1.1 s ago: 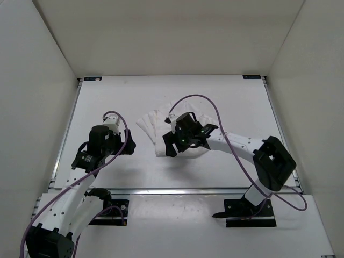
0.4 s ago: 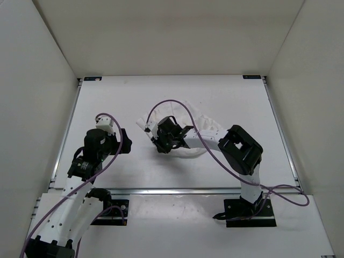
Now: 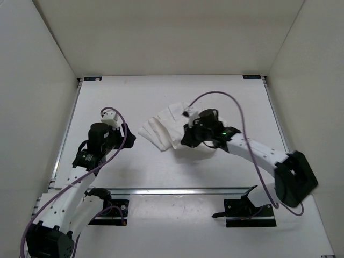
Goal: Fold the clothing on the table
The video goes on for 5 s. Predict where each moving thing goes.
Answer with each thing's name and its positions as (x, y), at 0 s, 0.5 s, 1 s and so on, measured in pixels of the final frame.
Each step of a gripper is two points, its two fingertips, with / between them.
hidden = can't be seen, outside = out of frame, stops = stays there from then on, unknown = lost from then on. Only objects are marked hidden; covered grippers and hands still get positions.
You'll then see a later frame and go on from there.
white pleated skirt: (181, 128) (185, 132) (187, 134) (187, 134) (186, 129) (182, 100) (179, 107) (175, 115) (172, 123) stops
robot's left gripper: (122, 137)/(136, 137) (153, 133)/(161, 133) (160, 137)/(167, 135) (162, 133)/(168, 131) (165, 120)/(165, 120) (129, 73)/(129, 73) (138, 90)/(138, 90) (135, 59)/(135, 59) (136, 142)/(143, 141) (133, 156)/(142, 153) (136, 151)/(144, 148)
robot's right gripper: (181, 143)/(181, 142) (195, 151)/(195, 151) (195, 148)/(195, 148) (195, 148)/(196, 148) (199, 136)/(199, 136) (219, 91)/(219, 91) (209, 86)/(209, 86) (207, 53)/(208, 53) (198, 146)/(207, 144) (196, 156)/(206, 157) (196, 159)/(198, 159)

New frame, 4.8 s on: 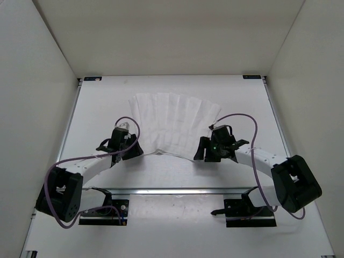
white pleated skirt: (173, 125) (172, 123) (172, 136) (172, 143) (170, 137) (168, 135) (173, 134) (187, 127) (181, 125) (179, 125) (177, 126)
robot's left gripper: (133, 155)/(143, 152) (142, 147)/(142, 147) (139, 151)/(139, 151) (141, 158)/(141, 158) (130, 121)/(136, 116) (130, 143)/(139, 138) (131, 153)/(138, 149) (164, 142)/(164, 142) (163, 138)/(163, 138) (157, 141)/(163, 137) (140, 151)/(151, 144)
robot's right gripper: (195, 159)/(203, 160) (197, 154)/(197, 154) (206, 156)/(206, 156) (213, 163)/(214, 163) (205, 114)/(213, 118) (203, 143)/(213, 148) (202, 142)/(202, 142) (223, 119)/(223, 119) (170, 125)/(170, 125) (158, 134)/(167, 133) (184, 111)/(195, 111)

